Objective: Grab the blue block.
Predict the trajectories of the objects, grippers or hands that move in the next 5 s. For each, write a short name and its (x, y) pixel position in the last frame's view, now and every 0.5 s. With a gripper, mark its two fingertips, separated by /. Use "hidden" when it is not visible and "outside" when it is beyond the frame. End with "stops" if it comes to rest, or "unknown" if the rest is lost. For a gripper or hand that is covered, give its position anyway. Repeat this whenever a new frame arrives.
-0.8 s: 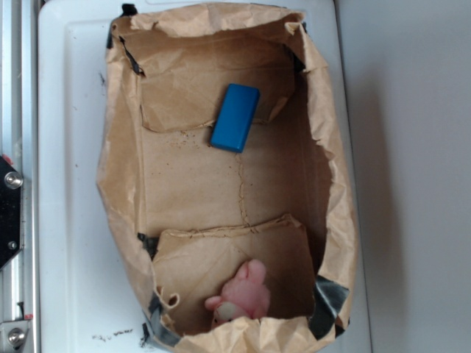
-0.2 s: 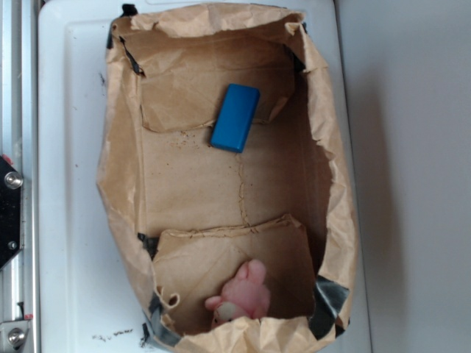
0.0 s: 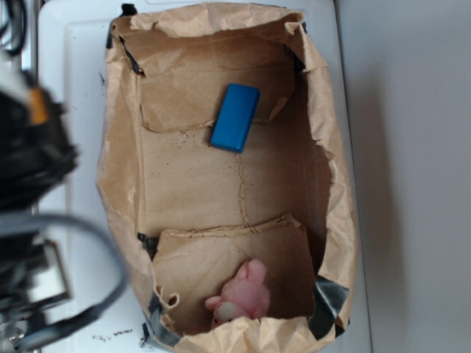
robot's right gripper: (60, 152)/(84, 271) (183, 123)/(248, 203) (206, 104)/(275, 159) (206, 103)/(275, 158) (222, 104)/(288, 156) (250, 92)/(307, 138) (224, 101)/(278, 147) (229, 84)/(287, 119) (230, 77)/(290, 106) (235, 82)/(292, 109) (243, 101)/(296, 129)

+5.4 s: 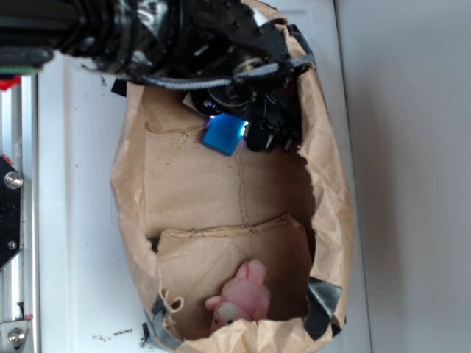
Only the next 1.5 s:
blue rectangular block: (231, 121) (228, 126) (223, 147) (217, 169)
robot's right gripper: (244, 106)/(286, 129) (241, 89)/(279, 122) (245, 115)/(271, 170) (262, 145)/(269, 216)

